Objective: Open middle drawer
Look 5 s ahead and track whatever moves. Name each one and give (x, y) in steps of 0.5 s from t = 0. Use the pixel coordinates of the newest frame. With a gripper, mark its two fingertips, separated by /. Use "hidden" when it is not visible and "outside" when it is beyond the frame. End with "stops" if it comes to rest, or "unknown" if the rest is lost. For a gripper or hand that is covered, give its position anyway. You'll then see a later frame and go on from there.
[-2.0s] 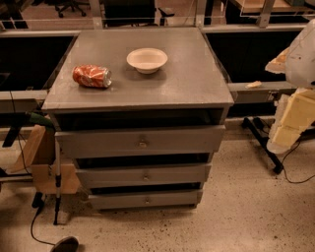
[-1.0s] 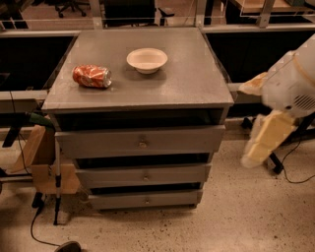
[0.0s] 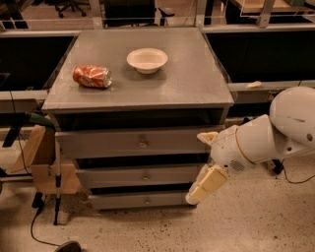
robot gripper: (199, 136)/(190, 201) (194, 139)/(184, 201) (177, 148)/(167, 203) (166, 163)/(155, 208) (164, 166)/(152, 208) (164, 163)/(151, 203) (164, 158)/(148, 191) (167, 160)/(151, 191) (168, 162)/(152, 191) (168, 164)/(153, 189) (165, 167)/(156, 182)

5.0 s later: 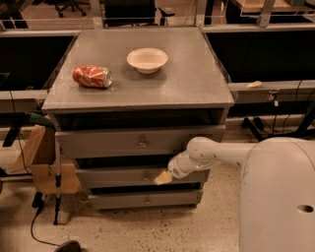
grey wooden drawer with knob: (144, 175) (143, 179) (143, 180) stops
robot gripper: (165, 167)/(156, 182) (165, 170)/(161, 177) (165, 170)/(162, 175) (165, 170)/(162, 175) (164, 170)/(162, 175) (168, 166)/(155, 188) (169, 164)/(153, 193) (174, 169)/(161, 196) (174, 172)/(164, 194) (173, 174)/(168, 184) (174, 174)/(171, 179)

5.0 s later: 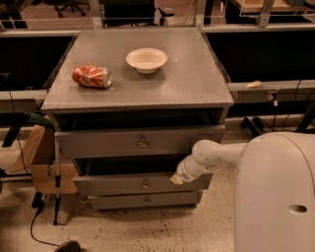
robot gripper: (174, 174)/(171, 179) (174, 174)/(171, 179) (174, 174)/(171, 180) (175, 173)/(170, 182) (176, 169)/(167, 189) (178, 169)/(167, 195) (179, 168)/(167, 200) (182, 171)/(172, 203) (181, 173)/(174, 195) (181, 174)/(177, 186) (181, 174)/(178, 181)

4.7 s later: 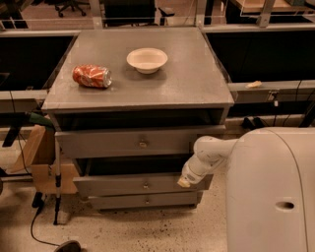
robot gripper: (181, 175)/(178, 183) (181, 174)/(178, 180) (182, 173)/(179, 178) (182, 173)/(179, 178) (182, 173)/(179, 178) (181, 172)/(178, 179) (181, 169)/(176, 184) (181, 165)/(173, 191) (180, 168)/(171, 202) (179, 173)/(169, 209) (179, 173)/(169, 208)

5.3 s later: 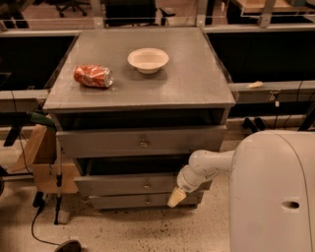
robot gripper: (178, 176)/(170, 205) (176, 178)/(170, 194) (175, 178)/(171, 185) (174, 176)/(171, 183) (174, 175)/(171, 181) (174, 175)/(171, 181) (174, 175)/(171, 181) (174, 172)/(170, 180) (174, 171)/(171, 180) (177, 168)/(170, 203) (178, 167)/(170, 211)

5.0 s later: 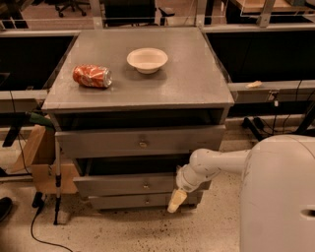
robot gripper: (178, 167)/(170, 211) (172, 165)/(167, 208) (166, 163)/(163, 206) (160, 167)/(158, 204) (156, 169)/(154, 196) (156, 170)/(154, 187) (156, 170)/(155, 182) (156, 170)/(155, 181) (156, 170)/(155, 181) (157, 169)/(156, 186) (161, 168)/(159, 202)

